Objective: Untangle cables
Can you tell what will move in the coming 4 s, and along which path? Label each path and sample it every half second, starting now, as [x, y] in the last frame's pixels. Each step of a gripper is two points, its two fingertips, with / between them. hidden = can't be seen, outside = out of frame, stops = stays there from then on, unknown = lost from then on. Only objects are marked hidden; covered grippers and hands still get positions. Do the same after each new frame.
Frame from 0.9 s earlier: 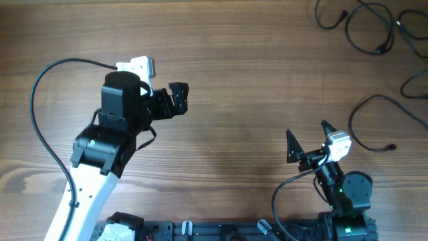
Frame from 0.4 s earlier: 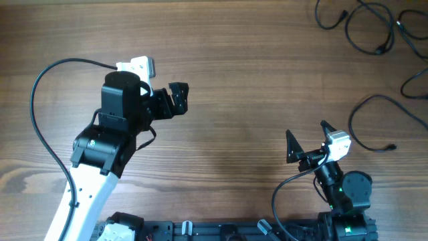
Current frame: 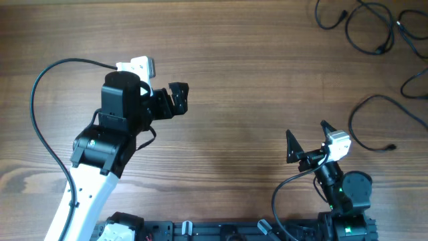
robot's left gripper: [153, 90]/[186, 86] [153, 90]/[186, 86] [134, 97]/[170, 98] [117, 115]/[150, 116] [107, 120]/[144, 121] [114, 125]/[149, 126] stops

